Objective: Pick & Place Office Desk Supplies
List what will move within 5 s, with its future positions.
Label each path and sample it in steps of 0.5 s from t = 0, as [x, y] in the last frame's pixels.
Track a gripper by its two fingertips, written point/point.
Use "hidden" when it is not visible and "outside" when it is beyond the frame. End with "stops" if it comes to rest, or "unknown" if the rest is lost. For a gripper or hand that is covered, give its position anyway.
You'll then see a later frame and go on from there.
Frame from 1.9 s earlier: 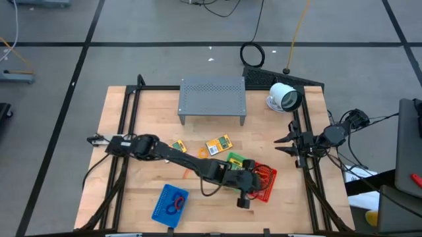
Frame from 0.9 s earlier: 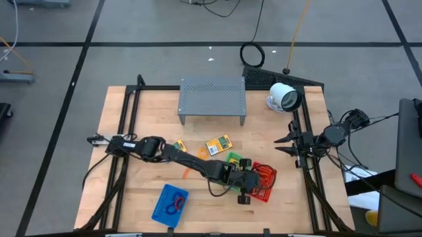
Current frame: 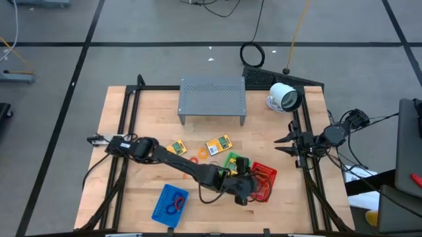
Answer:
red coiled hair tie: [193, 161] hidden hidden hidden hidden hidden hidden hidden [209, 163] [184, 177] [179, 187]
robot's left gripper: [257, 173]/[257, 184] [242, 169]/[241, 180] [212, 156]/[215, 166] [194, 155]/[197, 164] [190, 159]/[194, 165] [189, 157]/[194, 163] [189, 158]/[194, 163] [198, 163]/[198, 164] [206, 165]/[206, 165] [180, 177]/[180, 177] [170, 191]/[170, 191]

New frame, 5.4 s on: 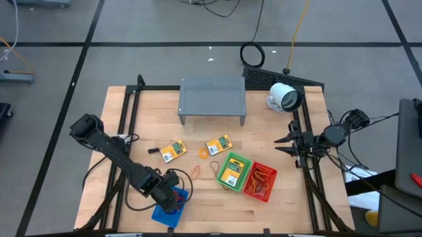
robot's left gripper: [170, 194]/[171, 195] [170, 189]/[173, 196] [187, 176]/[191, 182] [197, 165]/[202, 169] [195, 164]/[200, 169] [190, 168]/[195, 173] [190, 171]/[196, 176] [190, 171]/[194, 174] [193, 173]/[193, 173] [196, 169]/[196, 169] [197, 171]/[200, 174]

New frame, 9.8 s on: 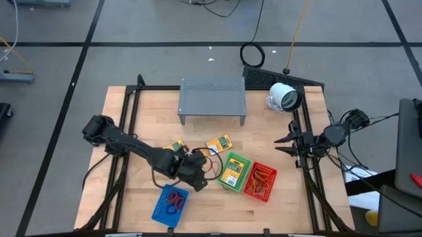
orange rubber band: [208, 167] hidden [264, 178] [263, 181] [261, 181] [259, 183] hidden hidden hidden [258, 184] [258, 184]
robot's left gripper: [204, 167]/[204, 167] [235, 172]/[235, 172] [264, 180]/[264, 180] [263, 176]/[263, 176] [258, 172]/[258, 172] [259, 176]/[259, 181] [262, 178]/[262, 184] [264, 182]/[264, 189] [253, 180]/[252, 187] [244, 179]/[243, 186] [217, 169]/[216, 176]

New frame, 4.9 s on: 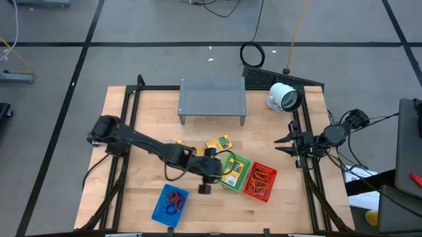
robot's left gripper: [223, 172]/[222, 179] [201, 155]/[201, 163] [200, 156]/[200, 166] [206, 155]/[206, 163] [206, 156]/[205, 164] [205, 154]/[205, 163] [206, 153]/[207, 159] [204, 160]/[204, 161] [197, 163]/[197, 163] [177, 183]/[177, 183] [171, 202]/[171, 203]

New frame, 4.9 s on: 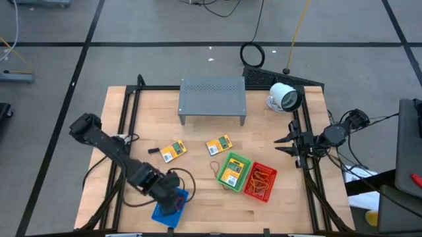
red coiled hair tie: hidden [173, 196] [173, 196] [173, 196] [173, 196] [173, 197] [173, 198] [174, 198] [177, 197] [182, 180] [187, 150]
yellow coiled hair tie: hidden hidden hidden hidden [169, 199] [169, 199] [169, 200] [169, 201] [171, 199] [177, 182] [183, 154]
blue plastic basket: [170, 205] [170, 205] [170, 205] [170, 205] [170, 205] [170, 206] [170, 206] [170, 207] [171, 205] [177, 188] [184, 158]
red coiled hair tie: [179, 203] [179, 203] [179, 203] [179, 203] [179, 203] [179, 203] [179, 204] [179, 206] [181, 204] [187, 187] [192, 157]
blue coiled hair tie: hidden hidden hidden [171, 209] [171, 209] [171, 210] [170, 210] [170, 211] [171, 209] [178, 193] [185, 164]
robot's left gripper: [169, 199]/[169, 199] [171, 200]/[172, 202] [170, 195]/[175, 203] [160, 189]/[167, 196] [148, 204]/[156, 210] [153, 203]/[161, 208] [155, 205]/[163, 211] [156, 206]/[161, 210] [160, 206]/[160, 206] [170, 193]/[170, 193] [176, 163]/[176, 163]

